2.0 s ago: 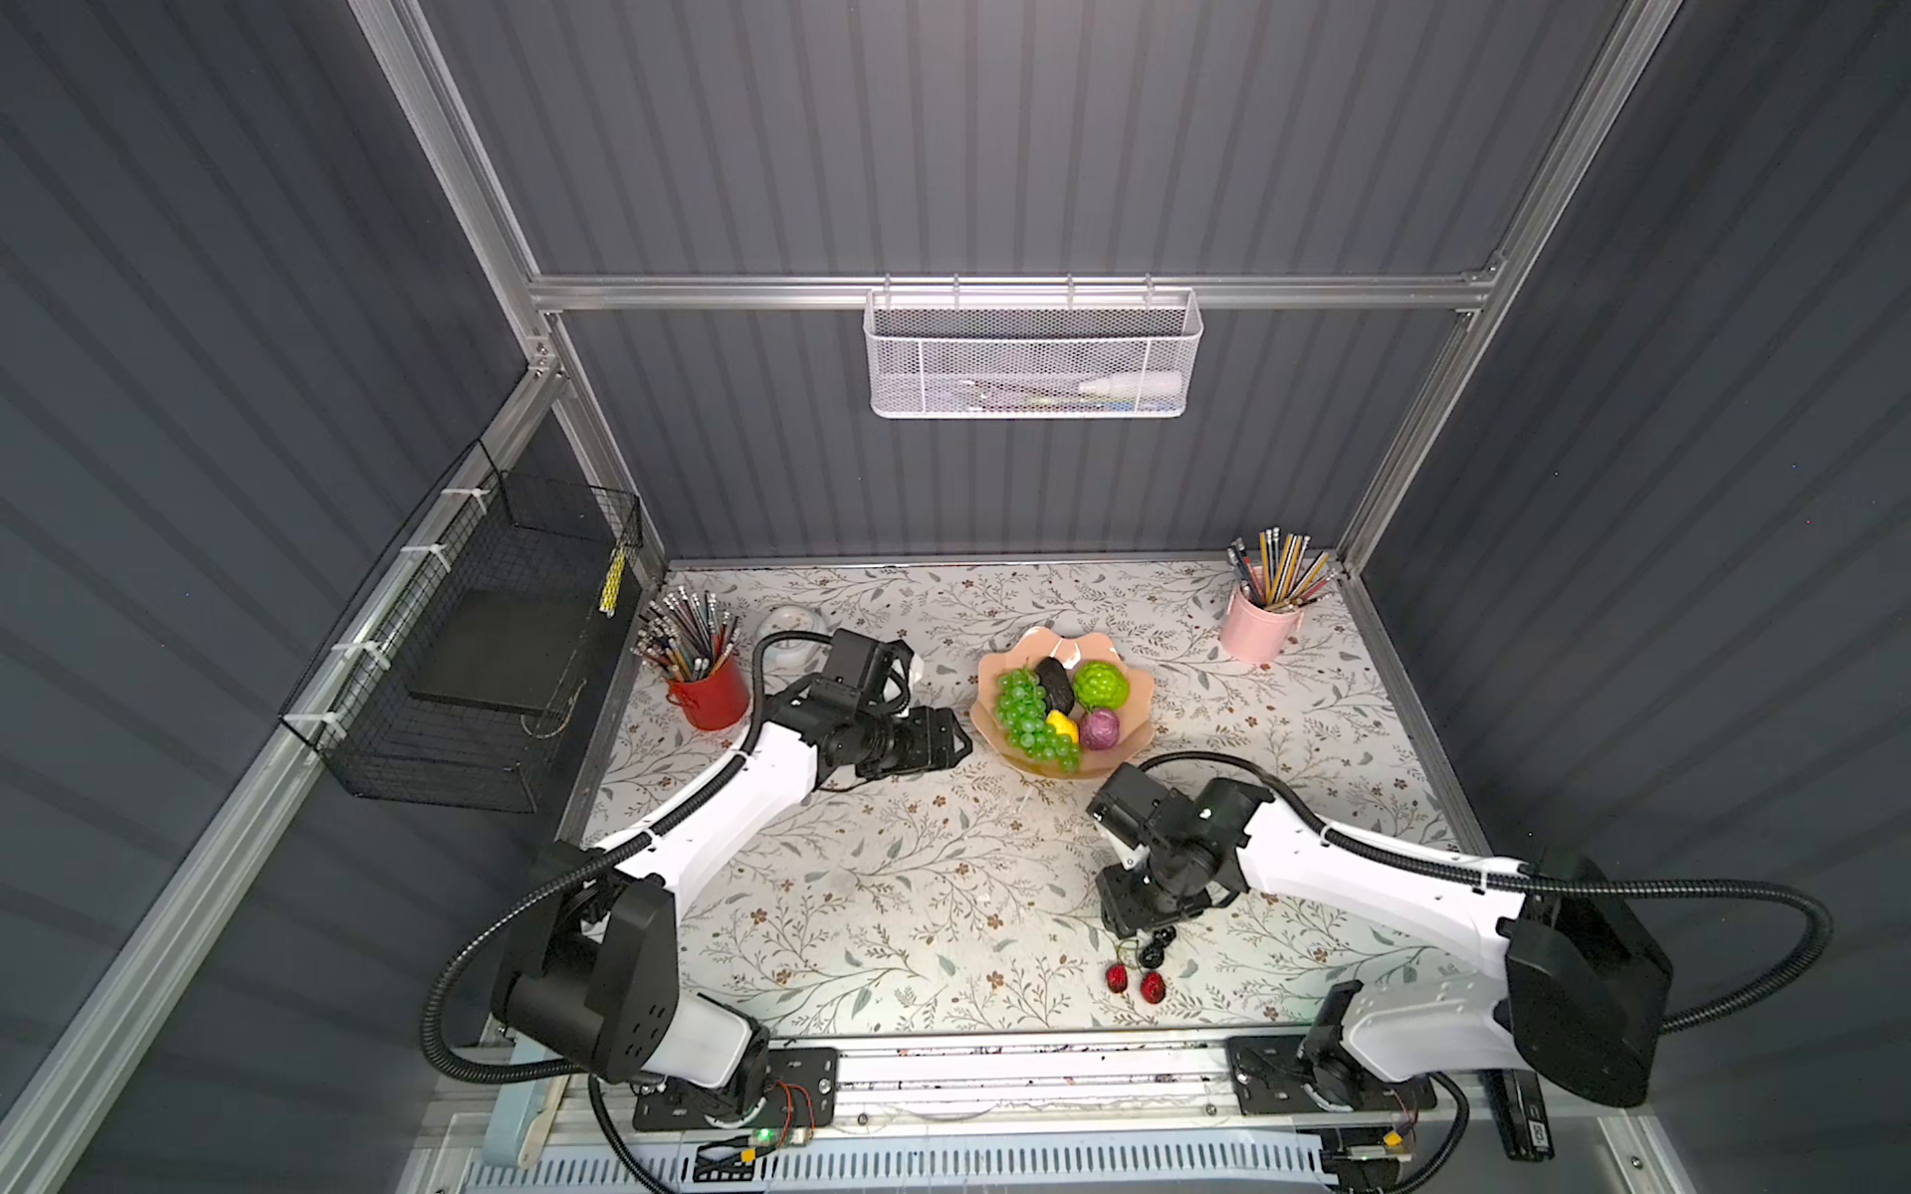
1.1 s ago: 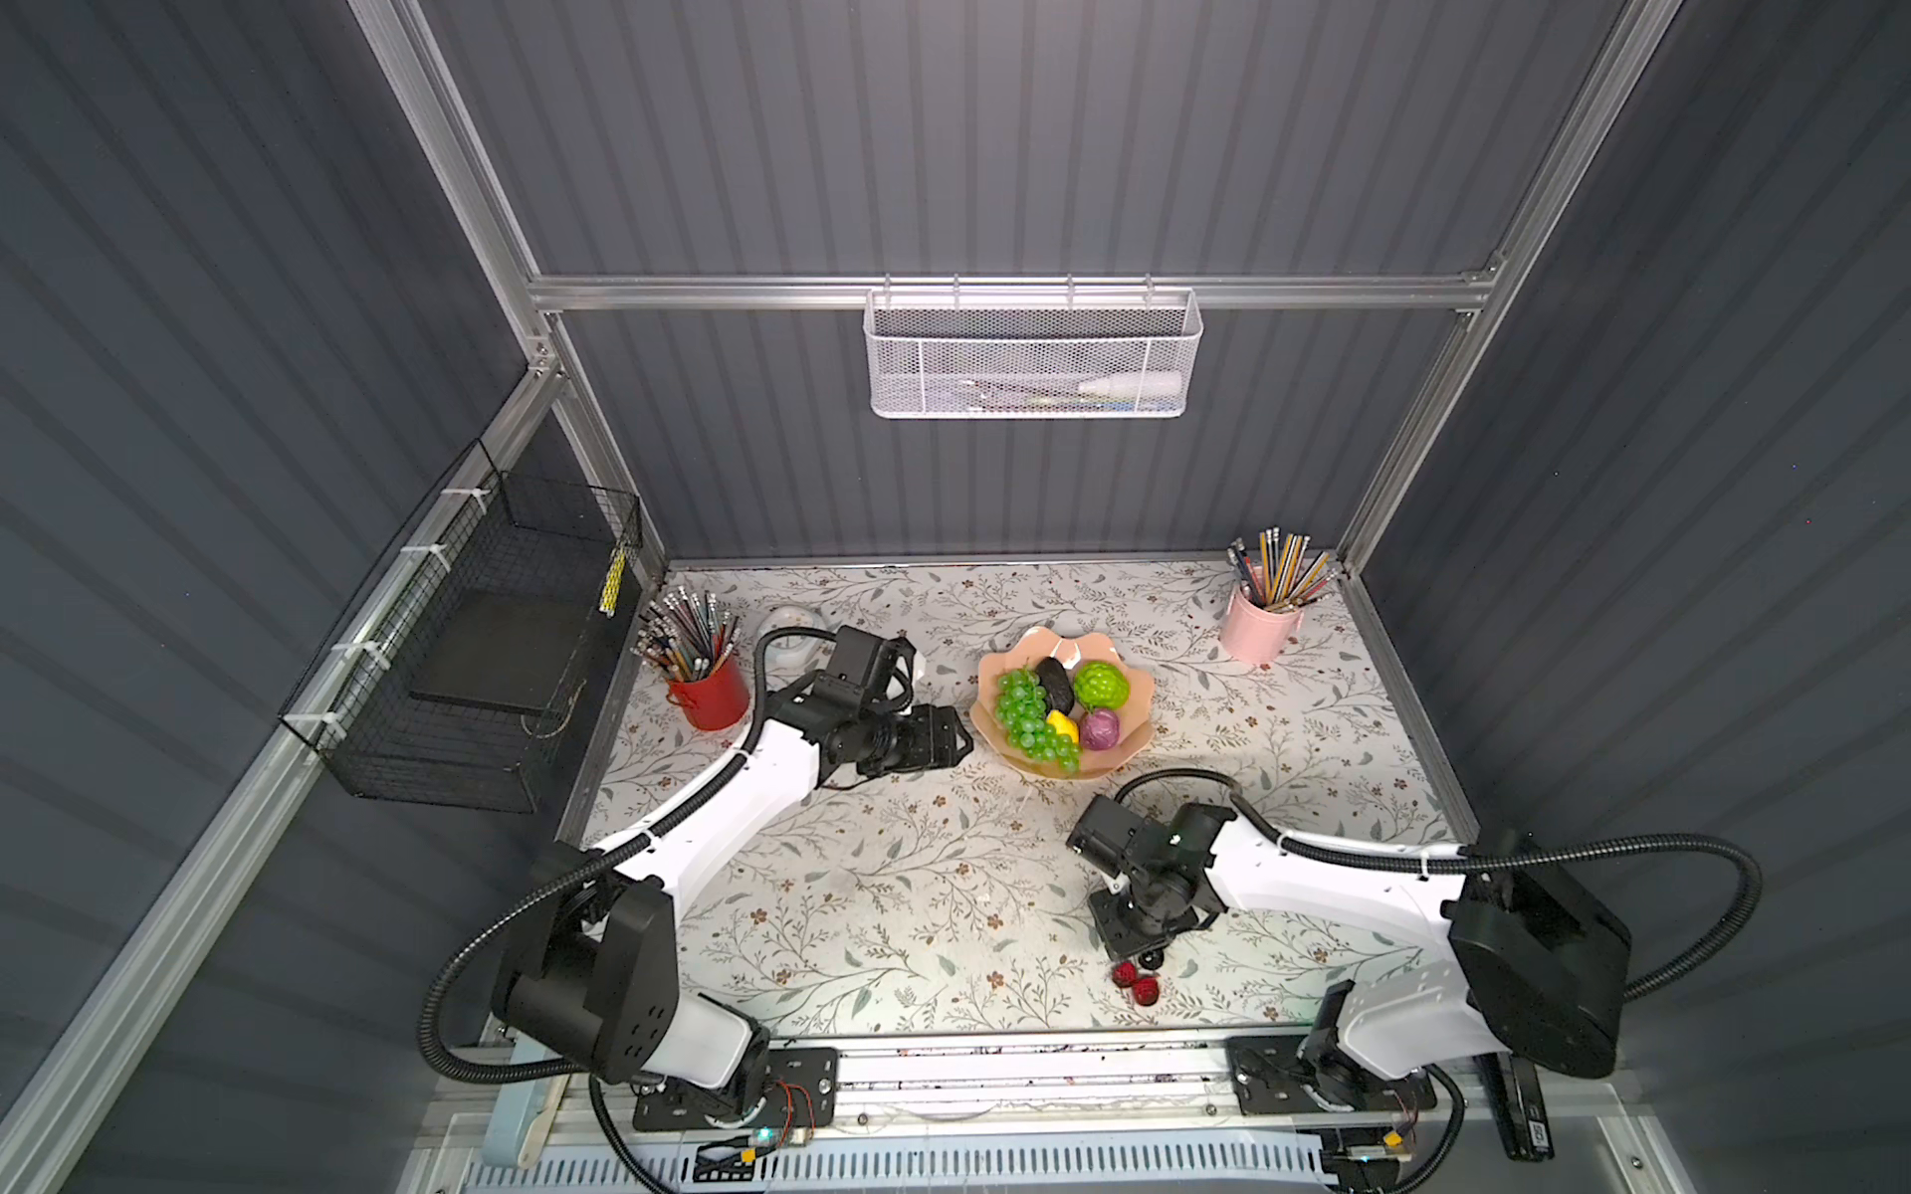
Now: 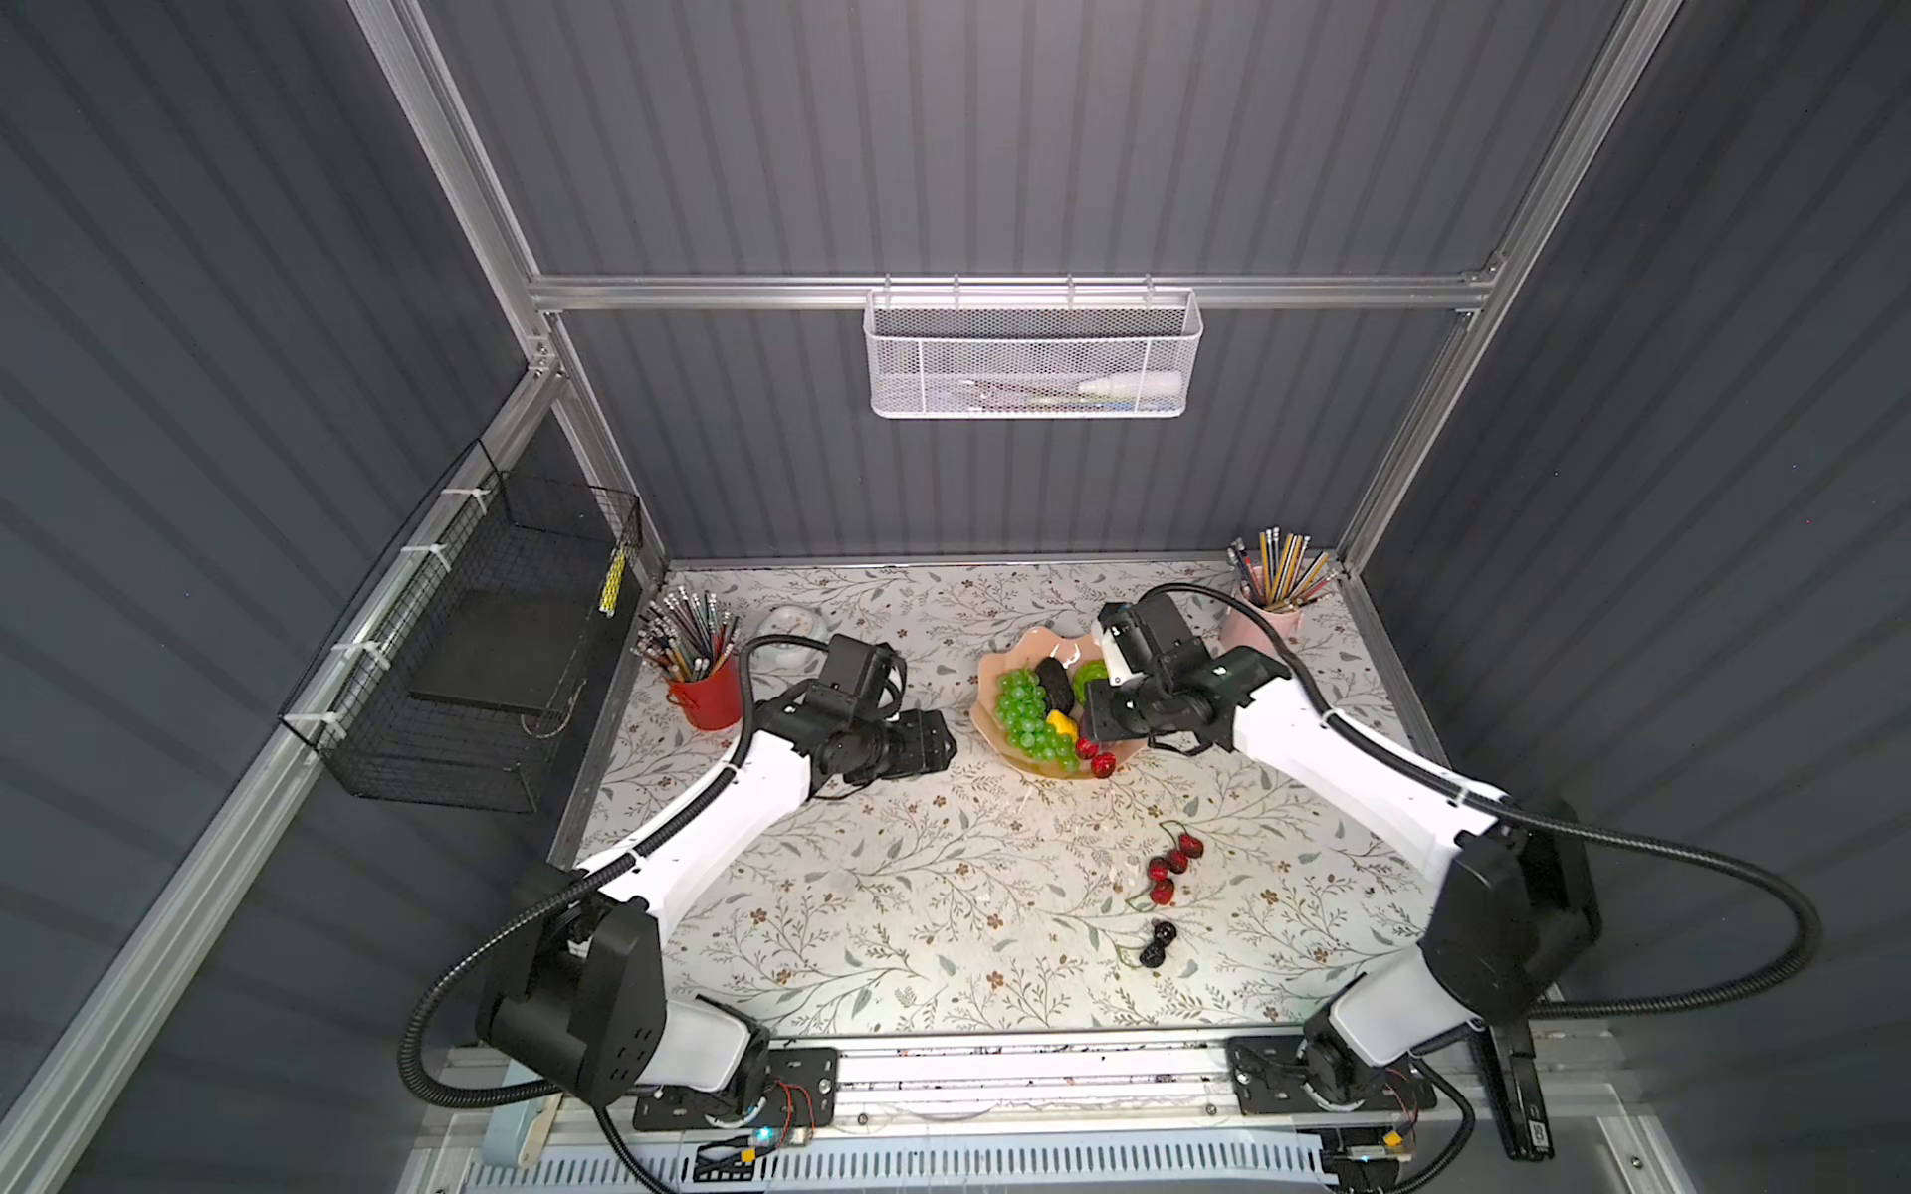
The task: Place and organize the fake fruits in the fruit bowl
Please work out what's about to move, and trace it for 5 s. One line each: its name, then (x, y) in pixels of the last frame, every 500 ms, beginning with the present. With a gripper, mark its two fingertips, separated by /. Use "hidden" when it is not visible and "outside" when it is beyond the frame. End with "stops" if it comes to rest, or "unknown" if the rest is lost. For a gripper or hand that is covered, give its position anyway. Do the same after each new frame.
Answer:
right gripper: (1093, 728)/(1102, 728) (1078, 719)/(1087, 719) (1072, 725)/(1093, 728) (1084, 784)/(1108, 781) (1095, 843)/(1123, 833) (1106, 901)/(1136, 885) (1112, 956)/(1145, 939) (1121, 972)/(1151, 954) (1124, 973)/(1154, 955) stops

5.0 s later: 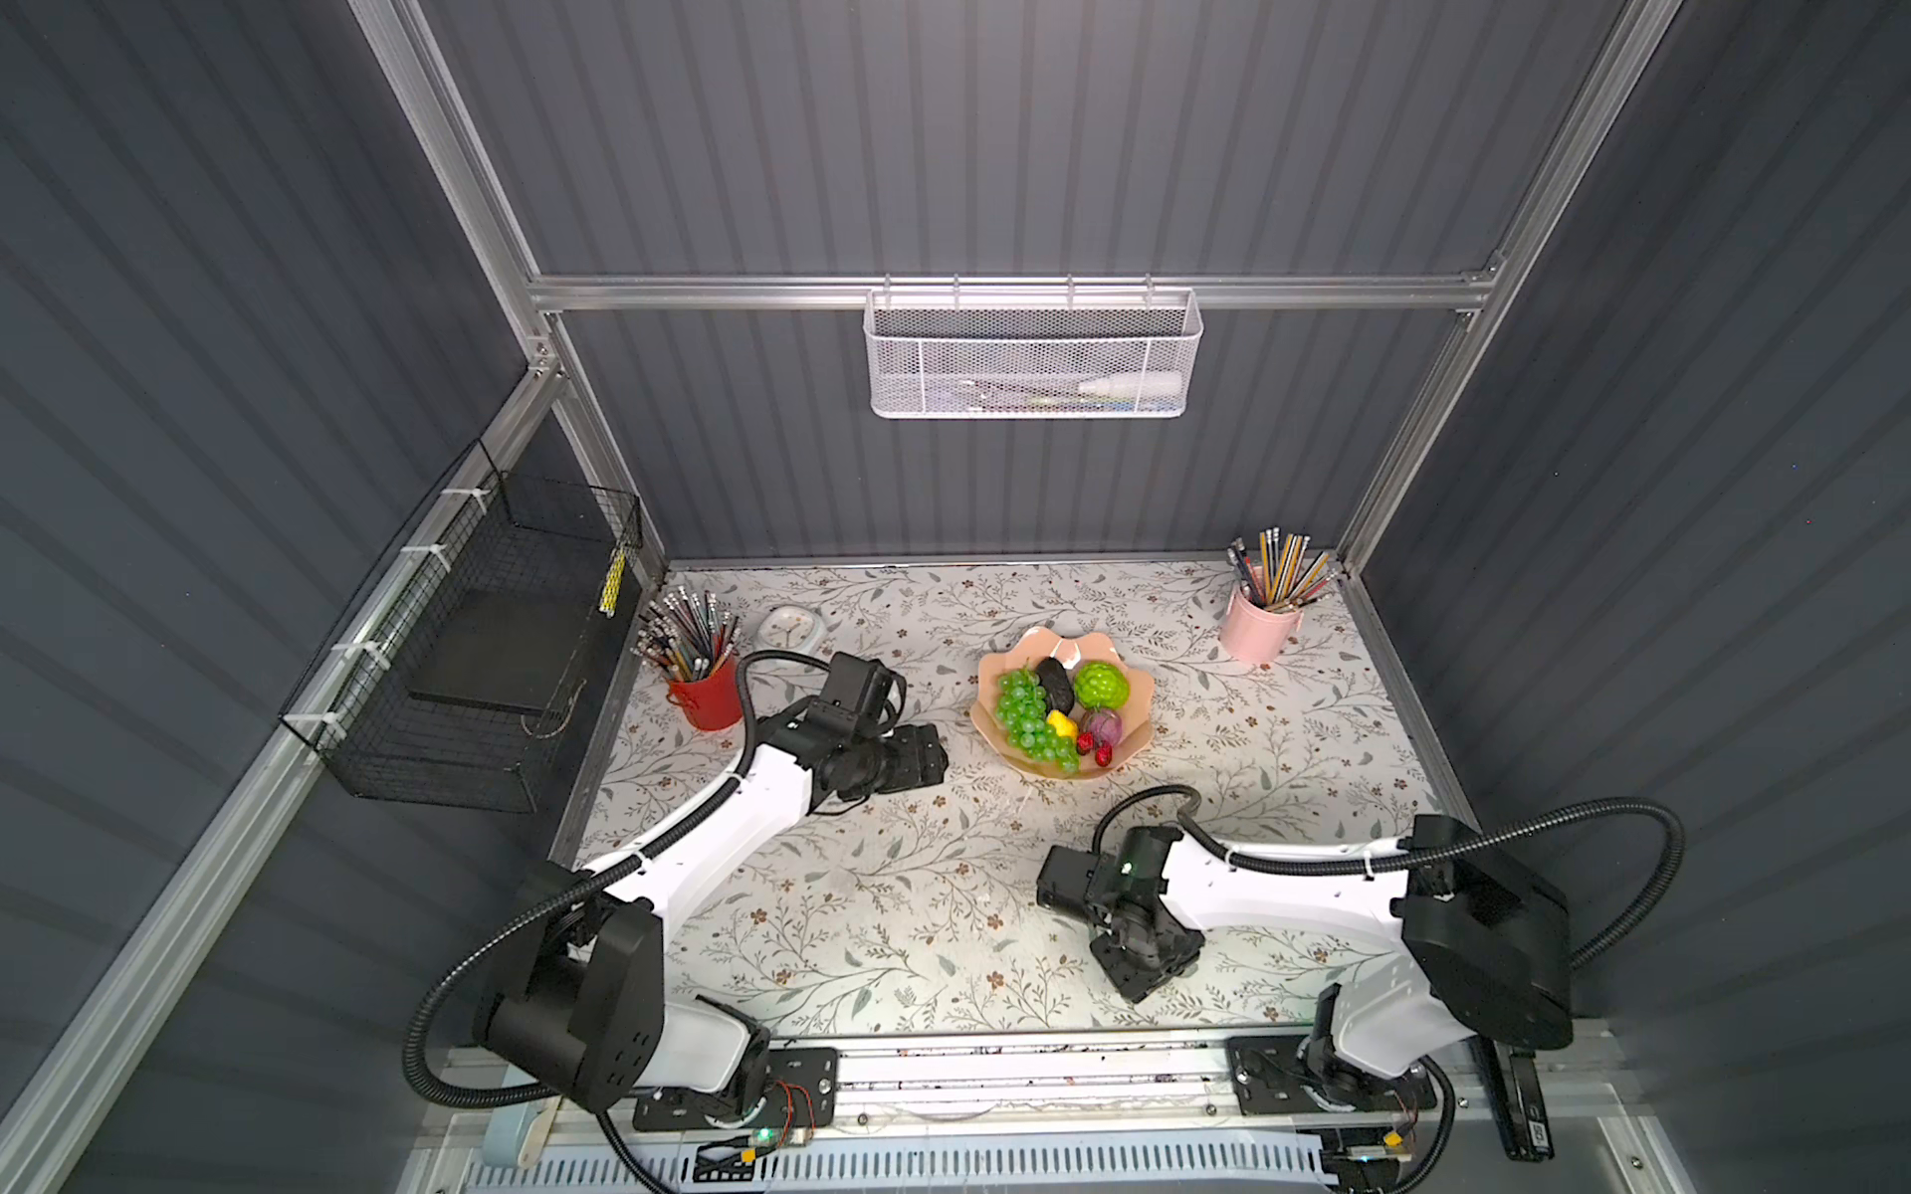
right gripper: (1132, 985)/(1158, 964) (1129, 988)/(1158, 970) (1132, 988)/(1158, 973) (1144, 988)/(1164, 980) (1156, 988)/(1170, 987) (1167, 988)/(1176, 994) (1166, 971)/(1175, 985) (1167, 946)/(1176, 964) (1170, 909)/(1177, 930) (1156, 958)/(1165, 979) (1156, 961)/(1162, 967)

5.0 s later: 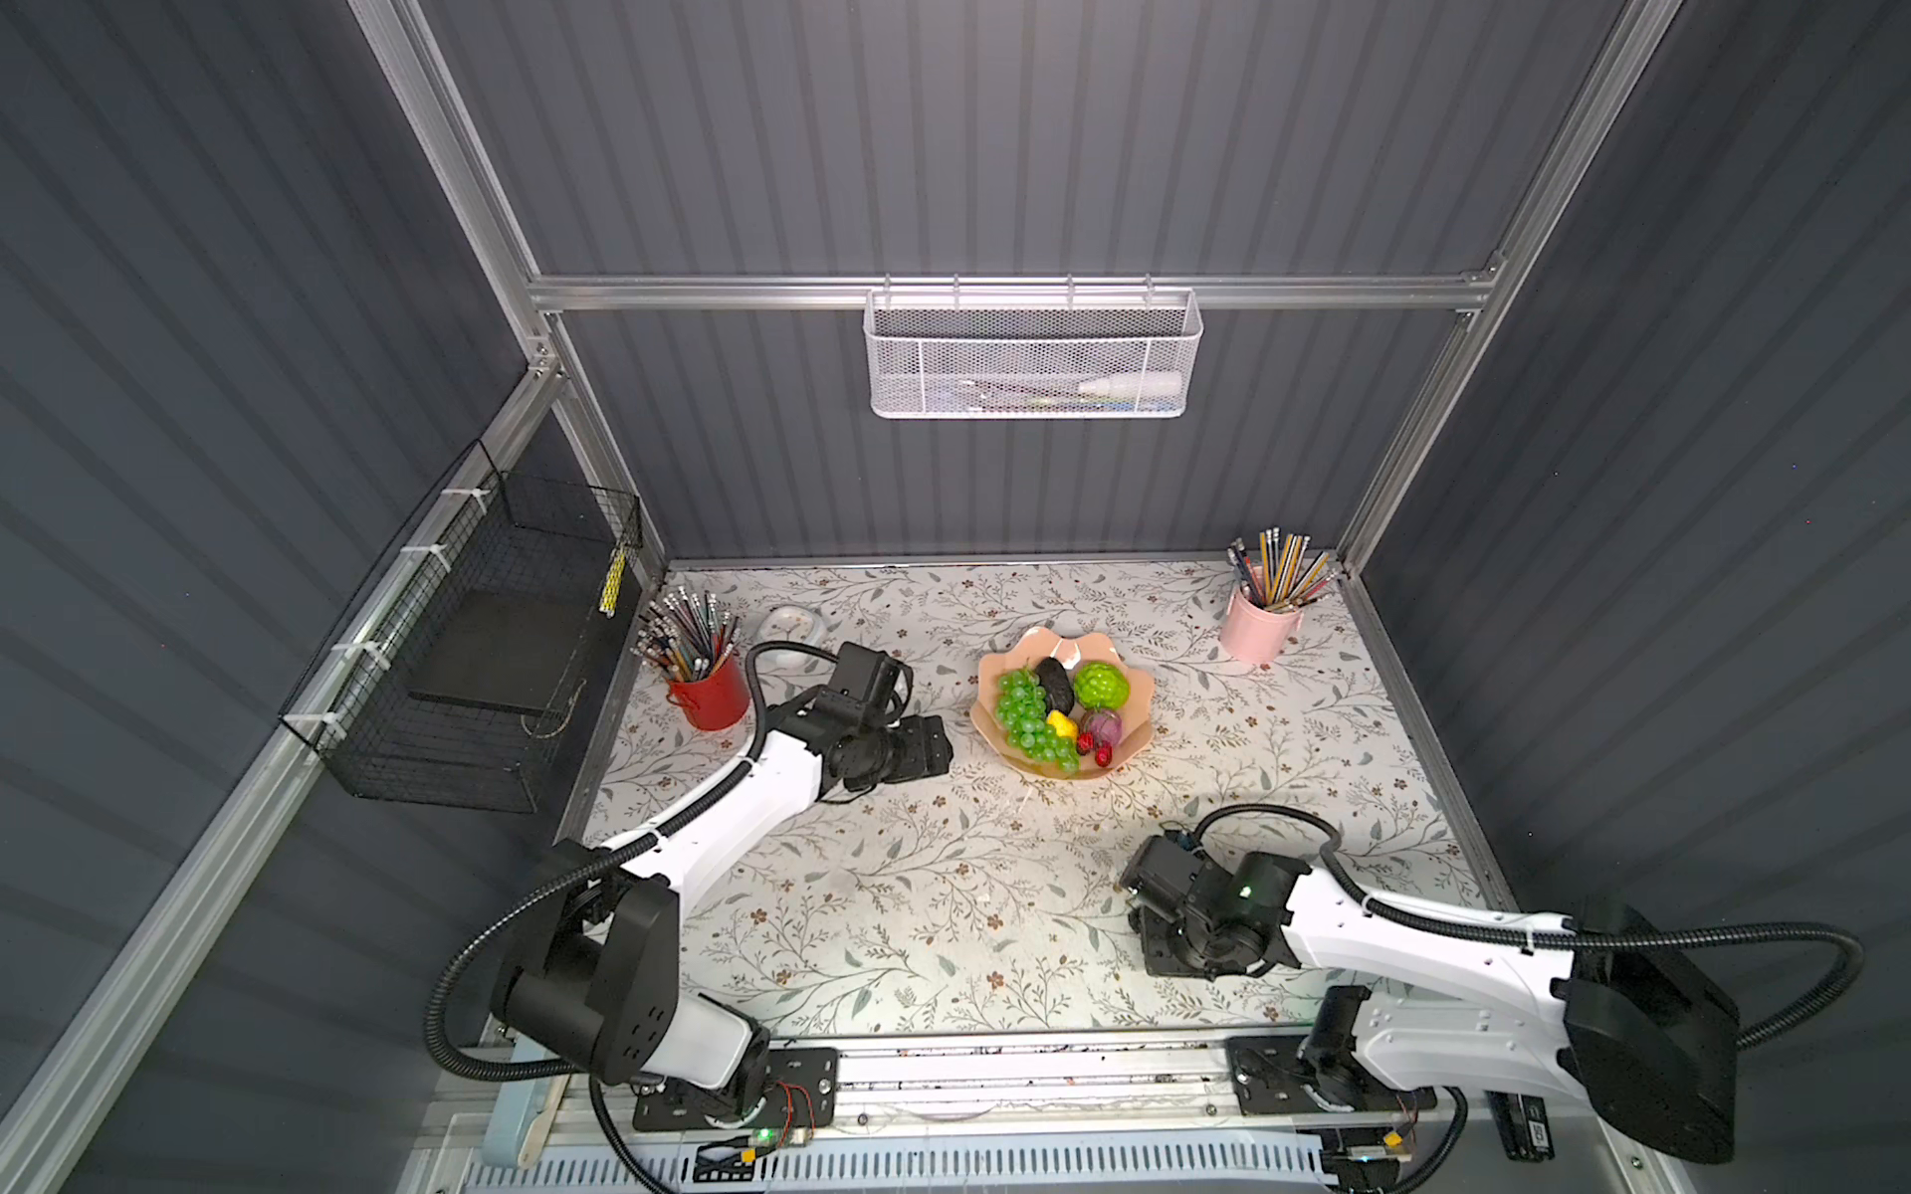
black cherry pair: (1150, 934) (1150, 904) hidden hidden (1087, 722) stops
right gripper: (1156, 961)/(1162, 967) (1150, 940)/(1156, 946) (1124, 845)/(1131, 851) (1098, 750)/(1107, 756) (1088, 729)/(1104, 744) (1111, 707)/(1122, 730) (1150, 787)/(1162, 814) (1149, 811)/(1165, 836) stops

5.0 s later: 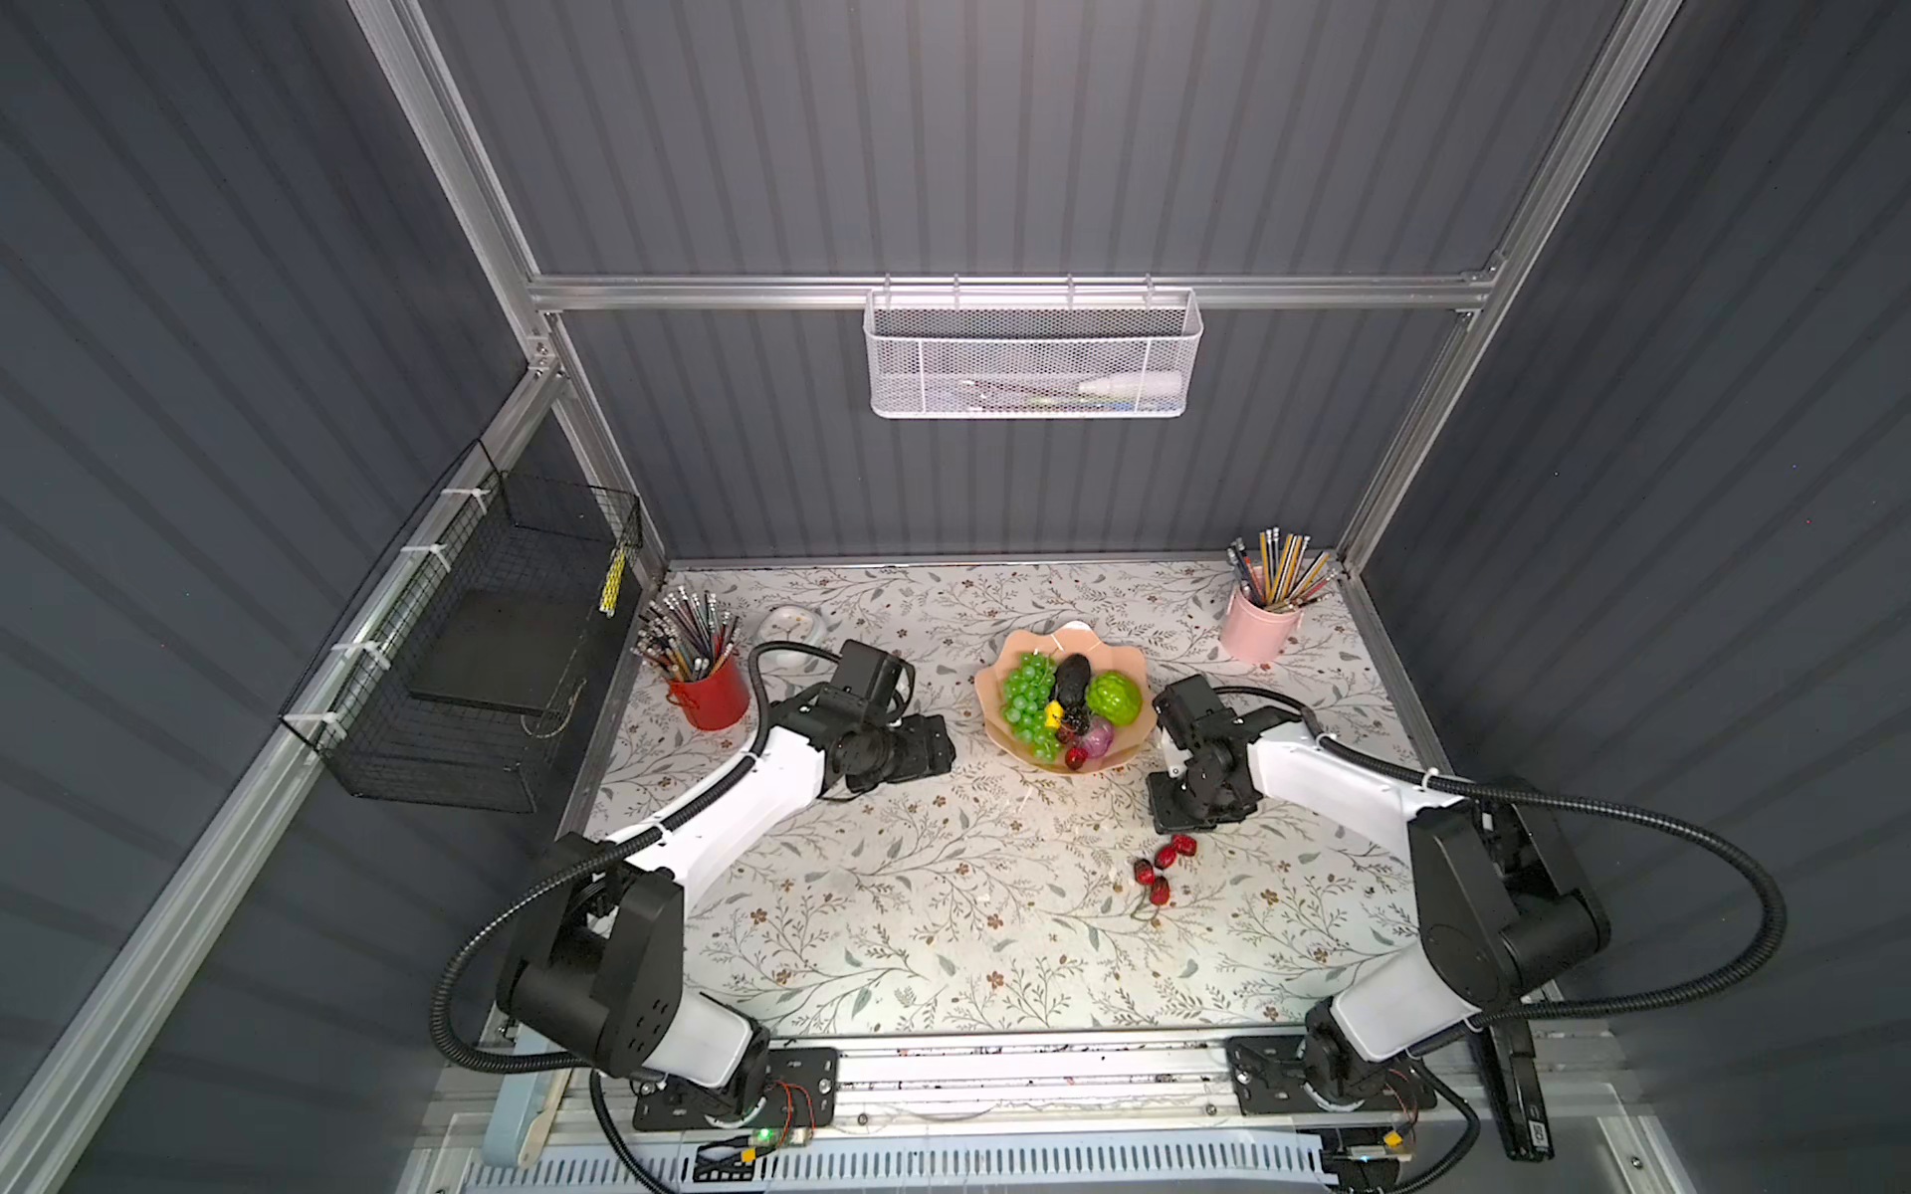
red cherry pair: (1174, 848) (1161, 771) (1137, 734) stops
dark red cherry pair: (1150, 884) (1150, 884) (1150, 884) (1150, 884) (1150, 884) hidden hidden hidden hidden (1141, 887) (1138, 810)
right gripper: (1162, 818)/(1167, 824) (1154, 746)/(1160, 752) (1131, 707)/(1137, 713) (1116, 709)/(1123, 717) (1117, 731)/(1129, 752) (1125, 803)/(1135, 825) (1133, 876)/(1142, 899) (1136, 913)/(1145, 937) (1133, 898)/(1142, 920) (1143, 904)/(1150, 913) (1149, 831)/(1155, 837)

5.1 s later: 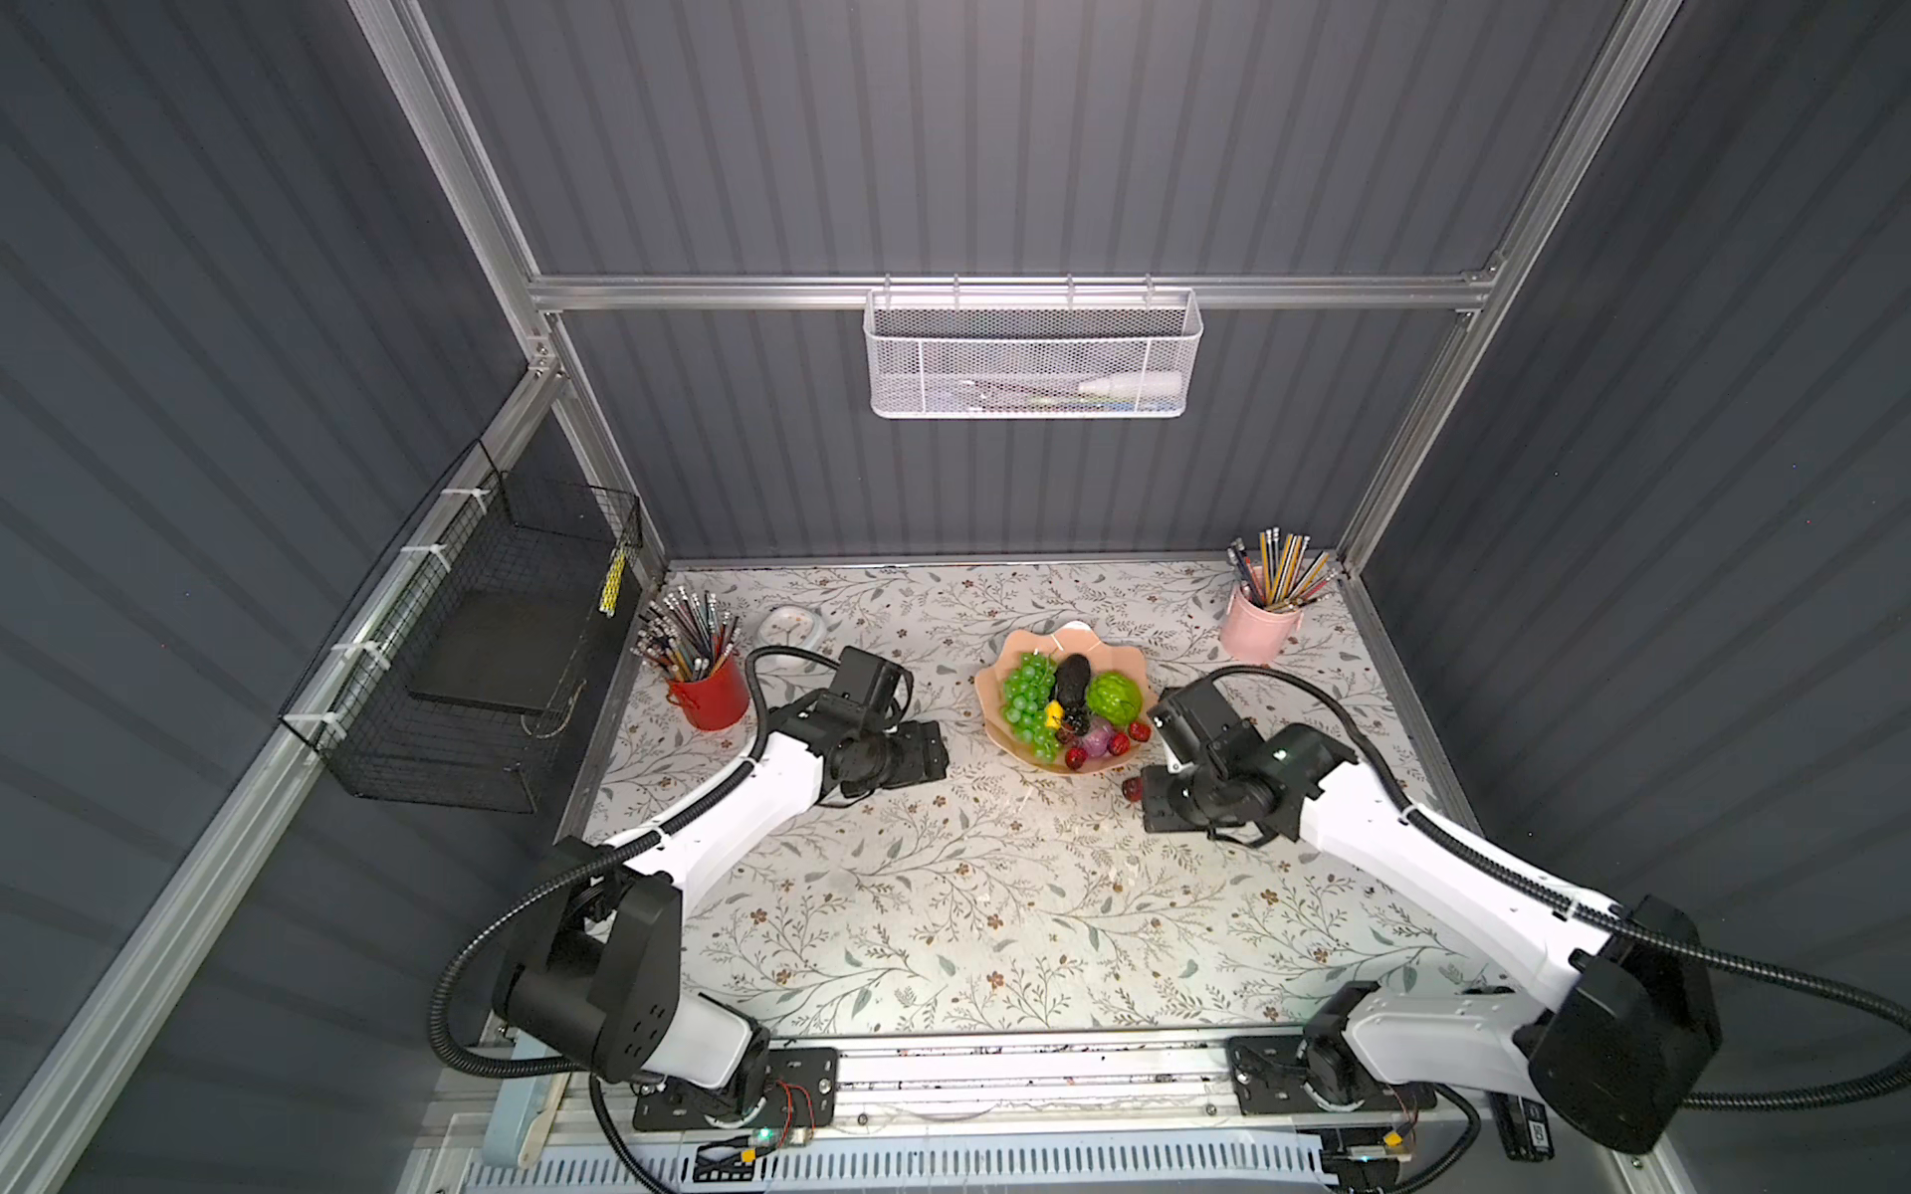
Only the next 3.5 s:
dark red cherry pair: (1138, 791) (1096, 746) stops
left gripper: (947, 764)/(947, 752) (941, 767)/(941, 755) (941, 767)/(941, 755) (941, 765)/(941, 753) (941, 745)/(941, 733) (895, 705)/(894, 694) (814, 766)/(805, 760) (807, 756)/(798, 750)
right gripper: (1150, 812)/(1156, 818) (1114, 740)/(1120, 746) (1108, 734)/(1120, 756) (1108, 713)/(1122, 736) (1124, 677)/(1139, 705) (1164, 663)/(1175, 695) (1236, 722)/(1239, 755) (1236, 742)/(1236, 772)

